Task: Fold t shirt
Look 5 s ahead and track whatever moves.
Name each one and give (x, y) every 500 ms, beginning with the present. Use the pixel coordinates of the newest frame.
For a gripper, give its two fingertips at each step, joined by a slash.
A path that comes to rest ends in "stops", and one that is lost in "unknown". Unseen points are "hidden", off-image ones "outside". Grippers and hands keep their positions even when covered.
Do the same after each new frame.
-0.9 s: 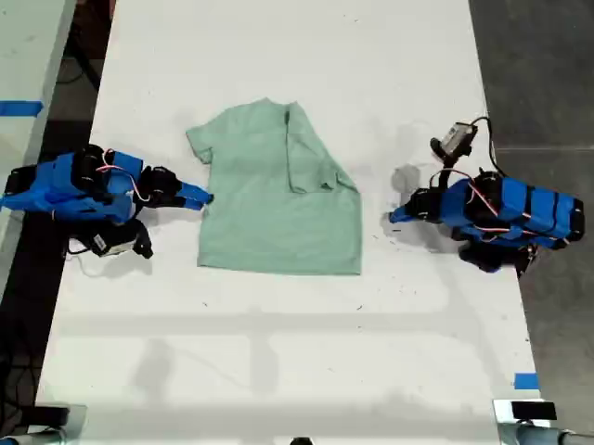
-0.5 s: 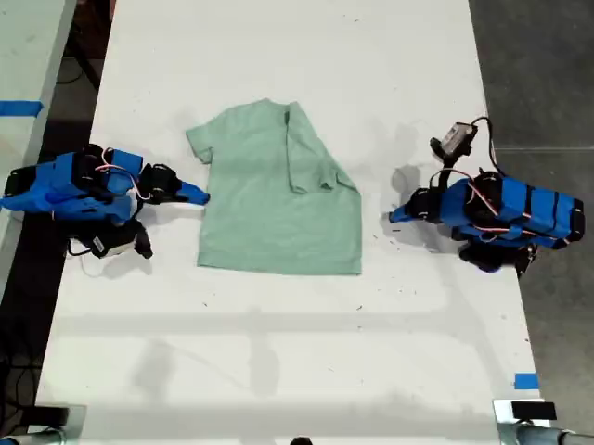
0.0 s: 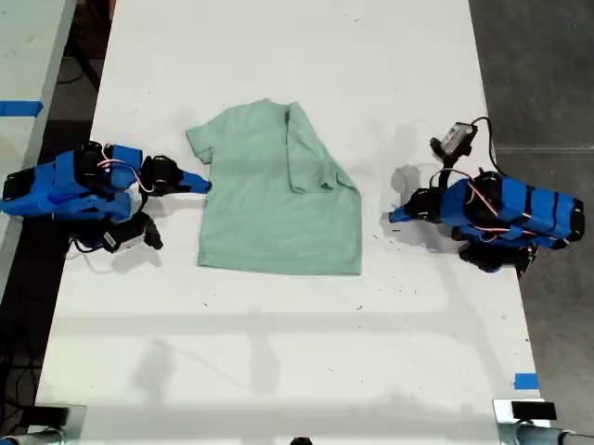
robot's left gripper: (210, 191)/(210, 190) (191, 118)/(204, 116) (193, 129)/(204, 128) (222, 113)/(222, 113) (281, 147)/(283, 147) (240, 92)/(240, 92) (197, 166)/(197, 166) (209, 190)/(209, 190) stops

